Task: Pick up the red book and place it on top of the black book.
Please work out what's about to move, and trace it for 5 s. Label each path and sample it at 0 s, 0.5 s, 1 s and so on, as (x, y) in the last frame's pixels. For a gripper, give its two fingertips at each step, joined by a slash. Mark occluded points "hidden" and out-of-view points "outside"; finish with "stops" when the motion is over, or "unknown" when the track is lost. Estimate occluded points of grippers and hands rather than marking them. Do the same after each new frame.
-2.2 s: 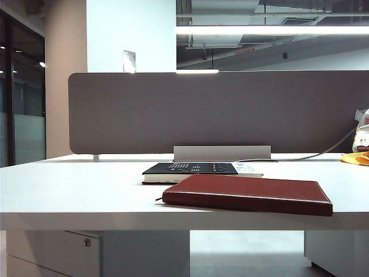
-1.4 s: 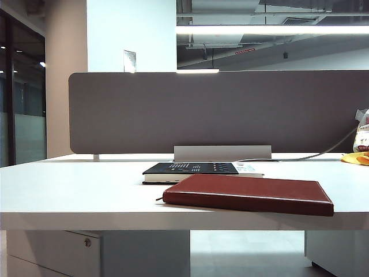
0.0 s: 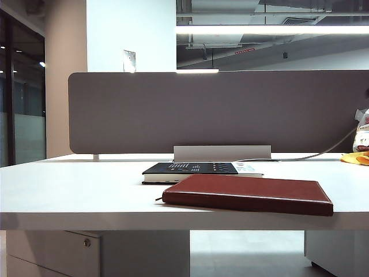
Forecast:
robot's left gripper: outside outside outside/(4, 175) stops
robot's right gripper: (364, 94)/outside (328, 117)/(347, 127) (318, 161)/(346, 176) (306, 161)/(336, 183) (327, 206)/(360, 233) (326, 196)/(356, 230) (323, 162)/(346, 201) (325, 169)/(349, 208) (335, 186)/(361, 225) (334, 209)/(360, 248) (314, 180)/(336, 217)

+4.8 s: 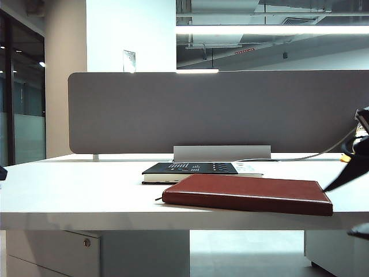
red leather book: (249, 194) (249, 194) (249, 194) (248, 193) (243, 191) (236, 184) (231, 175) (223, 162) (218, 154) (212, 139) (208, 144)
robot's right gripper: (324, 191)/(347, 229) (315, 200)/(339, 237) (309, 194)/(330, 228) (305, 195)/(323, 226) (301, 194)/(307, 206) (296, 186)/(300, 194) (289, 164)/(291, 171) (281, 144)/(283, 151) (276, 137)/(278, 143) (266, 124)/(268, 130) (259, 123)/(261, 129)

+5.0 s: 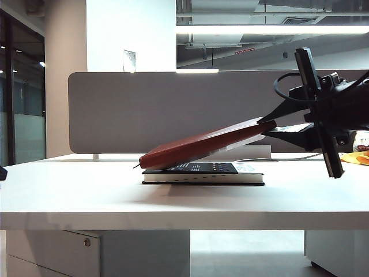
red leather book: (208, 144) (203, 148) (202, 155) (203, 156) (204, 158) (205, 159) (206, 163) (205, 163) (204, 162) (204, 162) (210, 162)
robot's right gripper: (259, 123)/(261, 129) (250, 128)/(252, 133) (248, 139)/(249, 144) (245, 138)/(246, 143) (248, 153)/(249, 158) (249, 154)/(251, 158) (246, 154)/(255, 174) (243, 145)/(251, 171) (242, 142)/(250, 168) (242, 140)/(250, 166) (257, 140)/(264, 165)

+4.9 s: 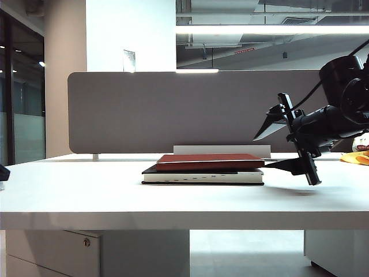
robot's right gripper: (255, 140)/(262, 166) (261, 138)/(268, 164) (263, 113)/(264, 115) (271, 121)/(272, 122) (285, 130)/(286, 131) (308, 128)/(309, 130) (330, 132)/(331, 133) (351, 138)/(351, 140) (362, 139)/(363, 142) outside outside

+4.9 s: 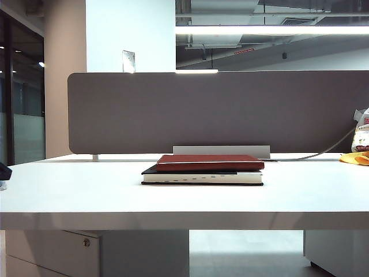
robot's left gripper: (2, 181)/(8, 175) (3, 181)/(9, 175) outside outside outside outside outside outside outside outside outside

